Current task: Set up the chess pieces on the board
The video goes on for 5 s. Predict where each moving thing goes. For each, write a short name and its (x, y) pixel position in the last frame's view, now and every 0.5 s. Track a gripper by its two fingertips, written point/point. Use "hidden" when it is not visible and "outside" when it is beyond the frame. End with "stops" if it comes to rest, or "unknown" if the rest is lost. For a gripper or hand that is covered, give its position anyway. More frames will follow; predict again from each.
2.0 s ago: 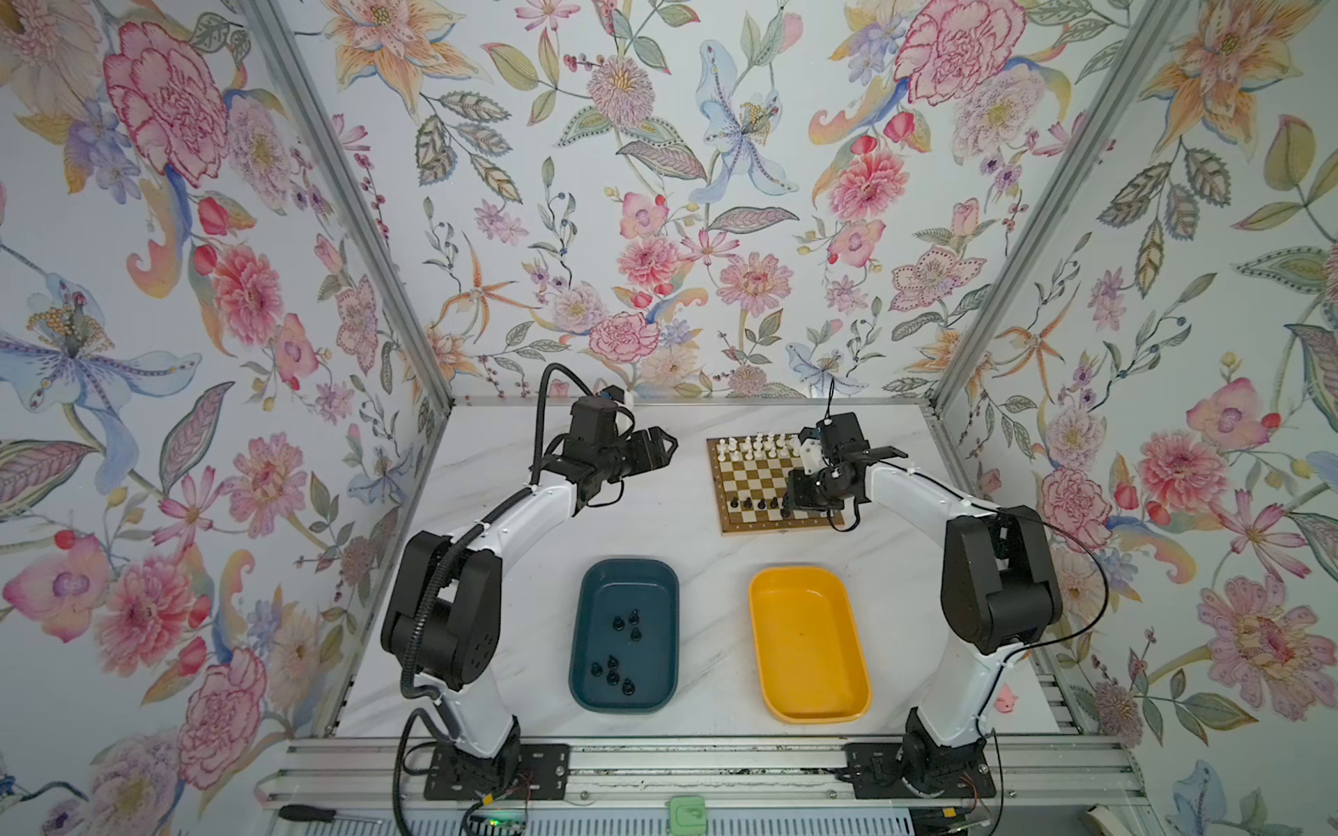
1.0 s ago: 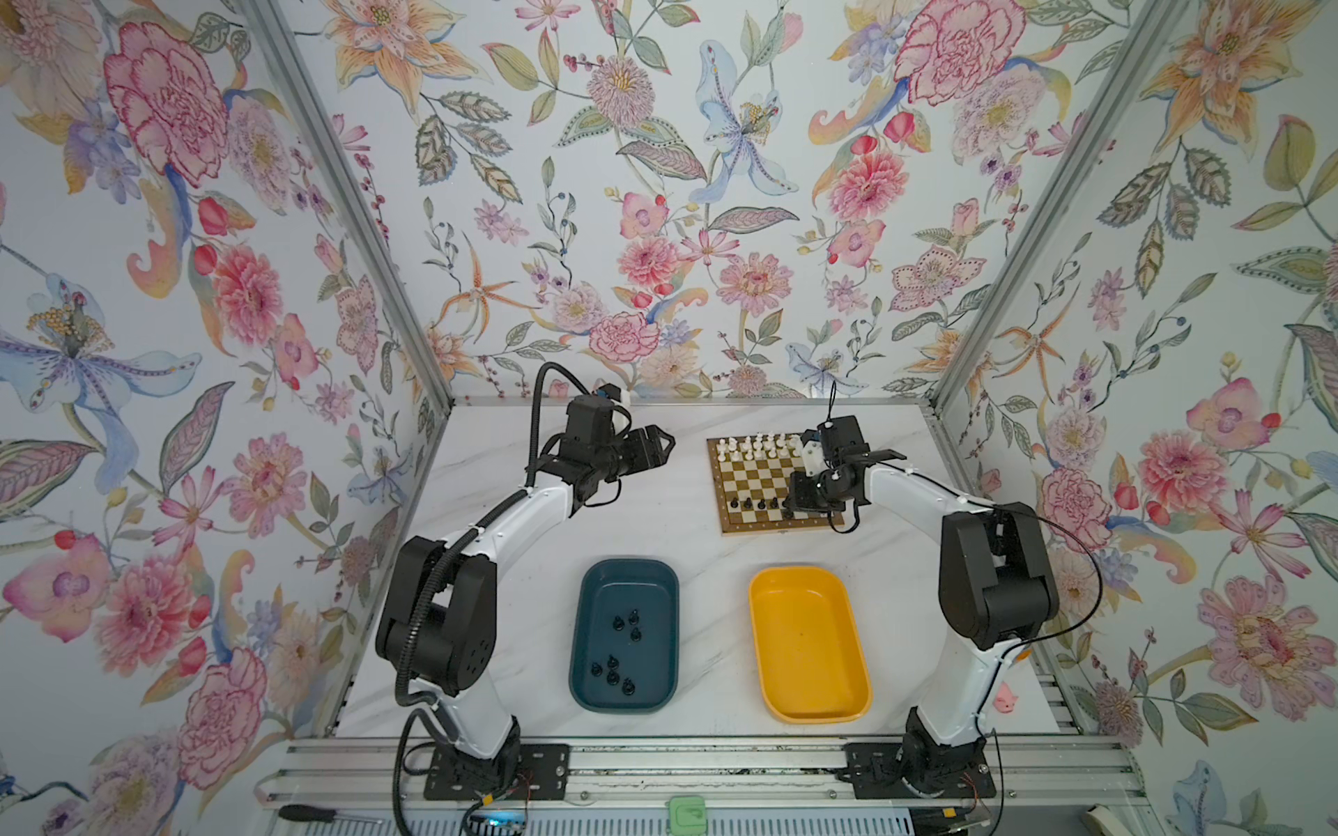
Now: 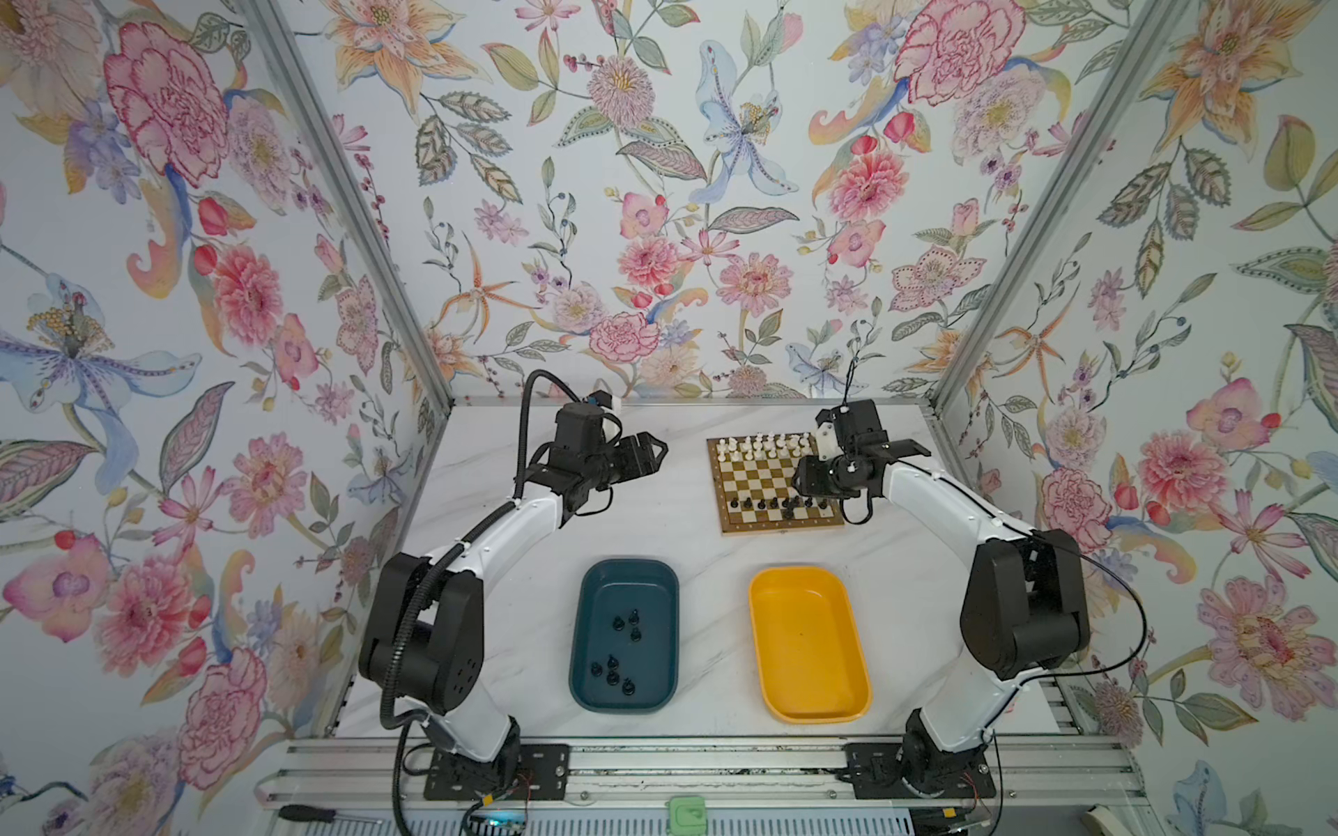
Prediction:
robot's left gripper: (634, 457)/(665, 447) (585, 526)/(620, 515) (562, 567)/(598, 556) (555, 577)/(592, 564) (553, 578)/(589, 565) stops
robot's right gripper: (791, 483)/(812, 484) (718, 502)/(738, 498) (658, 589)/(675, 580) (643, 617)/(661, 607) (636, 614)/(654, 604) (629, 617)/(645, 609) (629, 633)/(643, 625) stops

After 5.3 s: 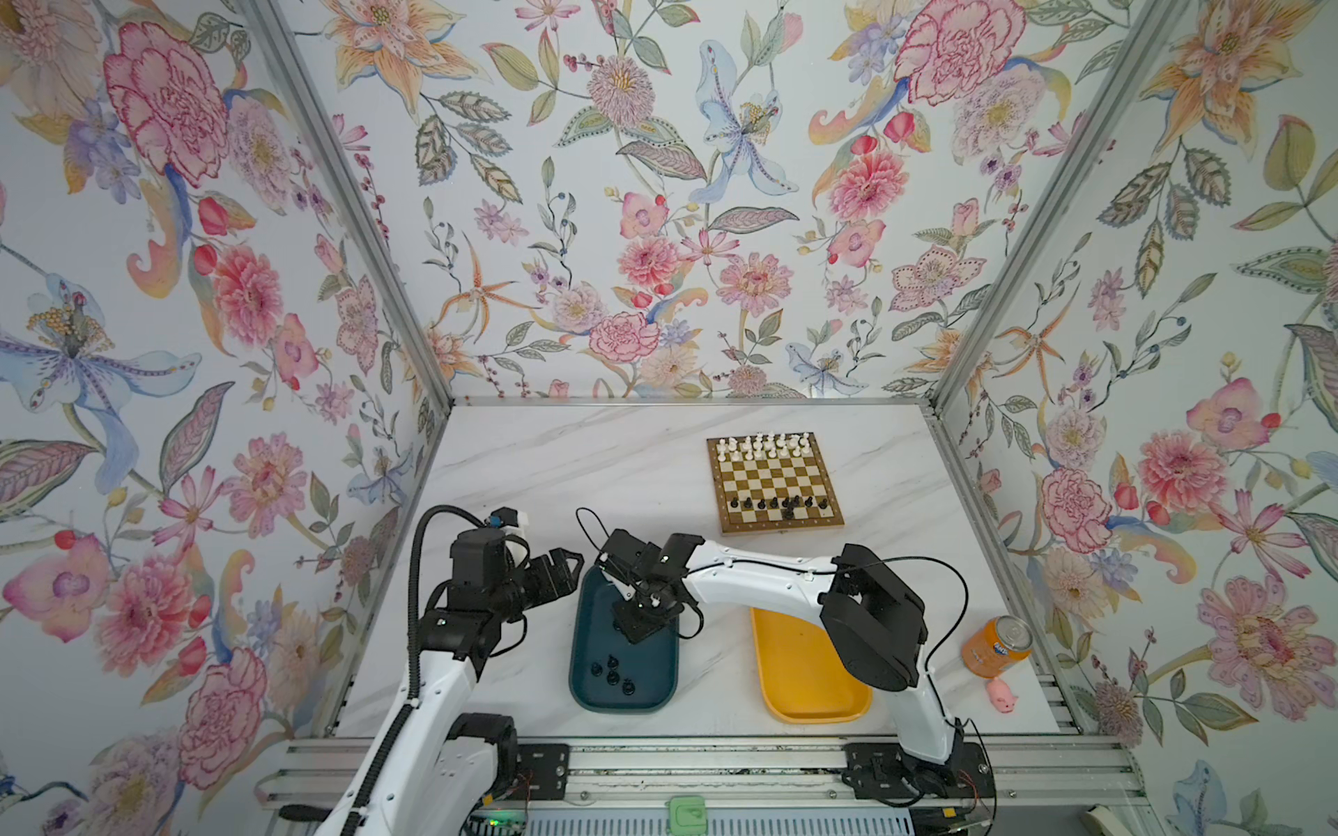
robot's left gripper: (546, 572)/(581, 559) (545, 572)/(581, 559) (546, 572)/(581, 559) (545, 571)/(580, 559) (547, 570)/(582, 557) (552, 527)/(585, 514) (591, 485)/(623, 473) (597, 469)/(628, 457) stops
robot's right gripper: (630, 632)/(635, 629) (629, 632)/(634, 629) (627, 633)/(631, 630) (631, 632)/(635, 630) (652, 598)/(656, 596) (760, 536)/(763, 535) (836, 517)/(840, 517) (832, 503)/(836, 504) stops

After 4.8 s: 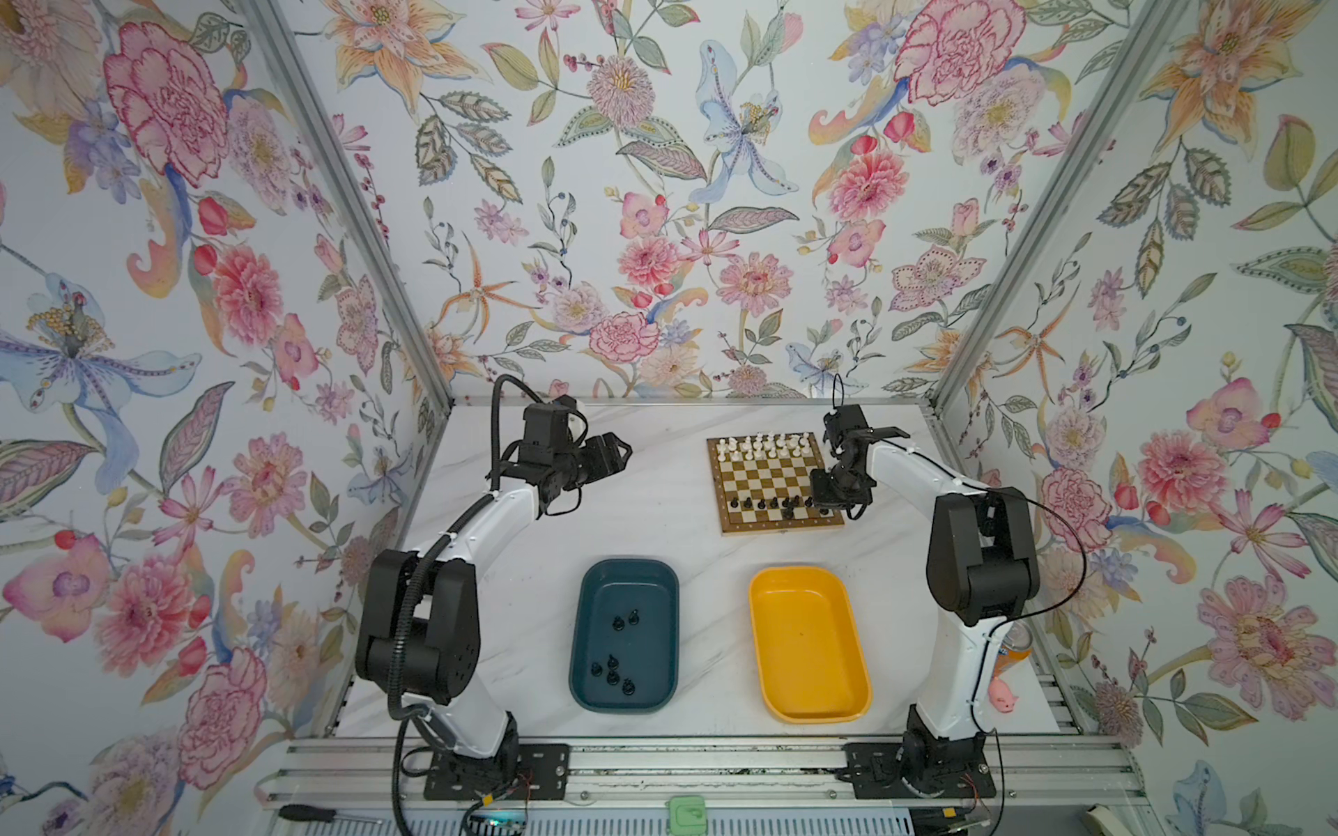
robot's left gripper: (601, 462)/(631, 450) (599, 462)/(630, 449) (599, 462)/(630, 449) (599, 462)/(630, 449) (599, 467)/(630, 454) (598, 465)/(629, 453) (590, 474)/(622, 462) (563, 511)/(599, 499) (540, 550)/(578, 536) stops
robot's right gripper: (825, 505)/(828, 505) (827, 501)/(830, 501) (827, 502)/(830, 502) (828, 506)/(831, 506) (826, 507)/(834, 507) (820, 508)/(840, 507) (817, 472)/(841, 471) (729, 500)/(749, 496) (649, 597)/(671, 585) (631, 613)/(654, 603) (625, 611)/(642, 606)

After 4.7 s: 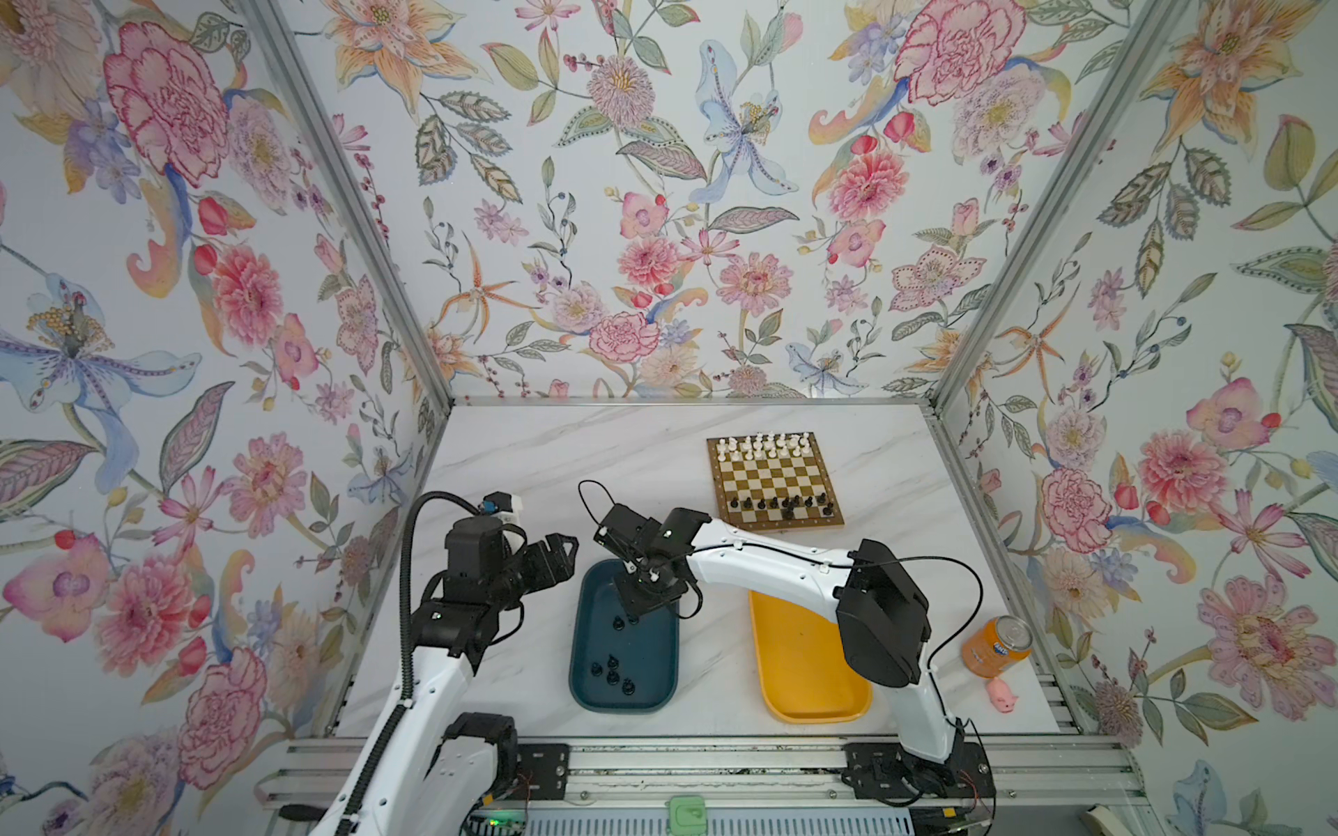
robot's left gripper: (538, 554)/(576, 542) (538, 554)/(576, 543) (539, 554)/(576, 543) (539, 554)/(576, 543) (539, 554)/(576, 544) (539, 554)/(576, 544) (539, 554)/(576, 544) (539, 554)/(577, 544) (535, 545)/(573, 533) (544, 524)/(581, 511) (595, 484)/(630, 475)
robot's right gripper: (626, 609)/(648, 600) (627, 612)/(642, 608) (627, 614)/(640, 611) (629, 618)/(641, 615) (633, 612)/(639, 610) (636, 607)/(641, 606) (637, 606)/(639, 605) (643, 602)/(645, 601) (656, 562)/(658, 562) (734, 509)/(736, 509) (816, 513)/(818, 513)

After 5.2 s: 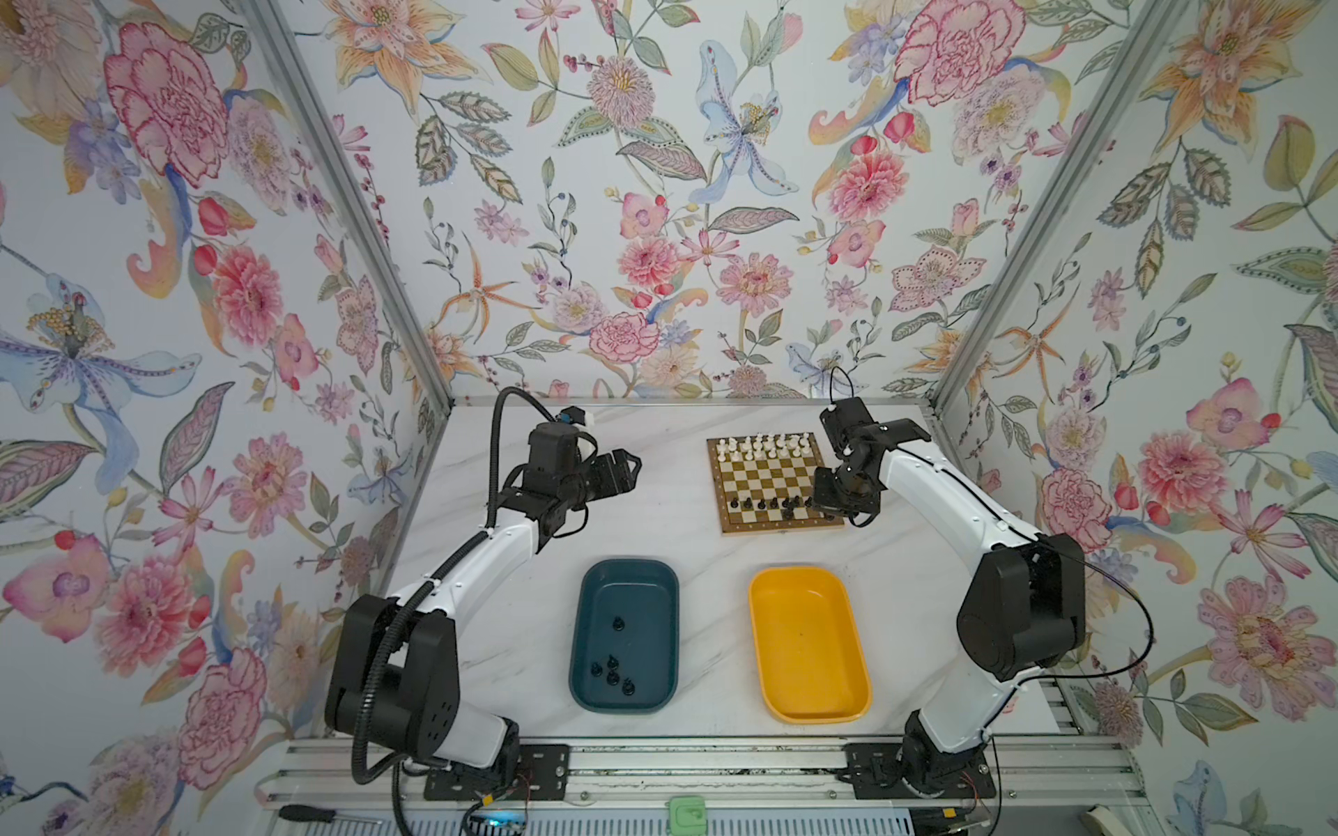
robot's left gripper: (606, 471)/(641, 462) (623, 457)/(657, 448) (652, 445)/(685, 439) (654, 446)/(686, 440) (654, 446)/(686, 440) (654, 446)/(686, 440) (635, 463)/(670, 459) (561, 524)/(598, 516) (542, 575)/(577, 561) (535, 586)/(568, 567) (535, 586)/(567, 567)
robot's right gripper: (829, 511)/(831, 511) (823, 513)/(825, 514) (818, 504)/(820, 505) (815, 505)/(817, 505) (813, 505)/(818, 506) (808, 497)/(823, 499) (795, 436)/(812, 438) (718, 500)/(731, 498) (651, 583)/(666, 578) (617, 609)/(635, 602) (612, 620)/(623, 615)

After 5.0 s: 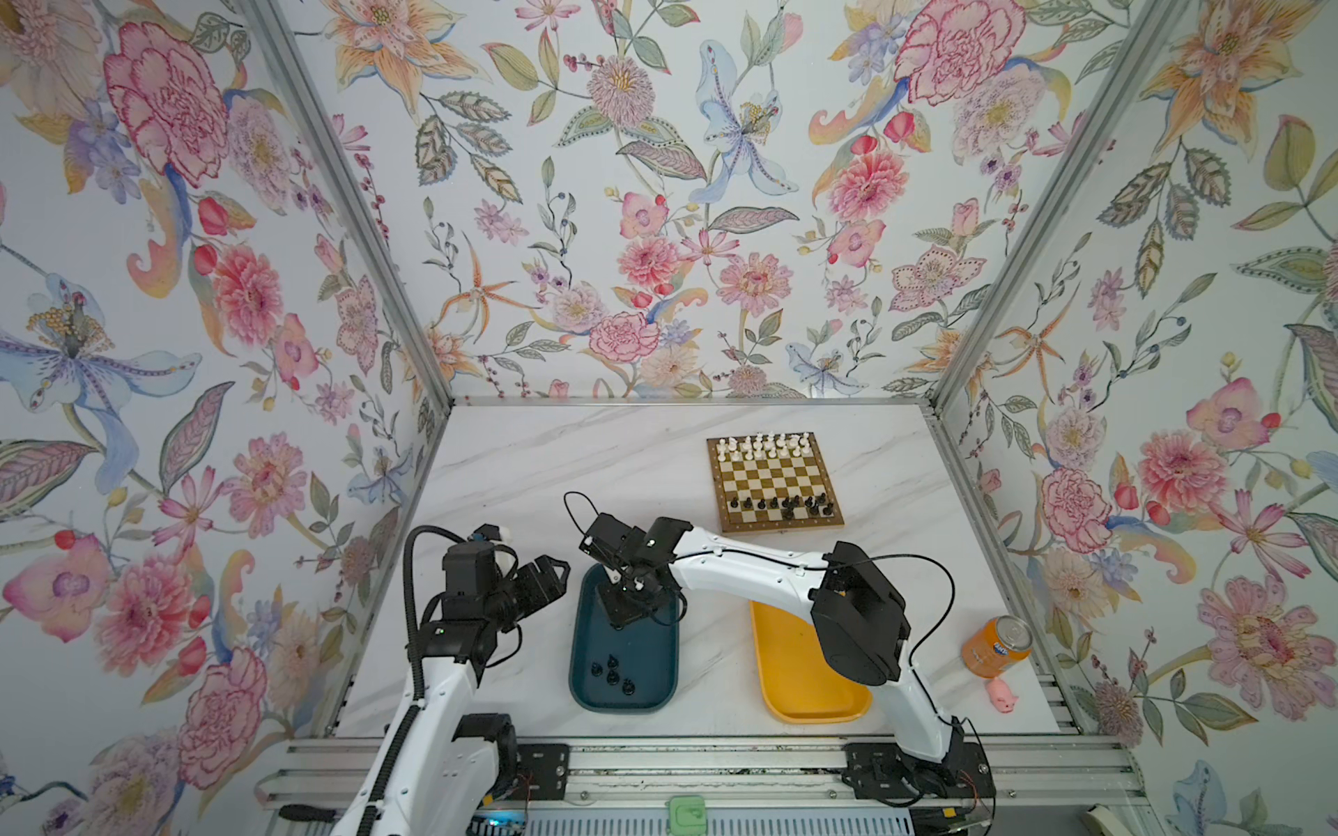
black chess piece: (619, 623) hidden hidden hidden hidden hidden hidden hidden hidden (803, 510) (801, 512)
robot's left gripper: (535, 586)/(567, 567) (535, 587)/(567, 568) (535, 586)/(567, 567) (535, 585)/(566, 567) (535, 585)/(566, 566) (533, 578)/(564, 558) (560, 539)/(591, 522) (605, 493)/(637, 481) (629, 470)/(661, 459) (639, 466)/(671, 455) (642, 463)/(673, 452)
robot's right gripper: (612, 620)/(623, 615) (609, 625)/(620, 620) (608, 622)/(617, 618) (614, 624)/(619, 621) (614, 612)/(618, 611) (645, 572)/(649, 571) (711, 513)/(715, 513) (804, 514)/(808, 514) (817, 519)/(821, 520) (809, 508)/(812, 508) (803, 506)/(807, 506)

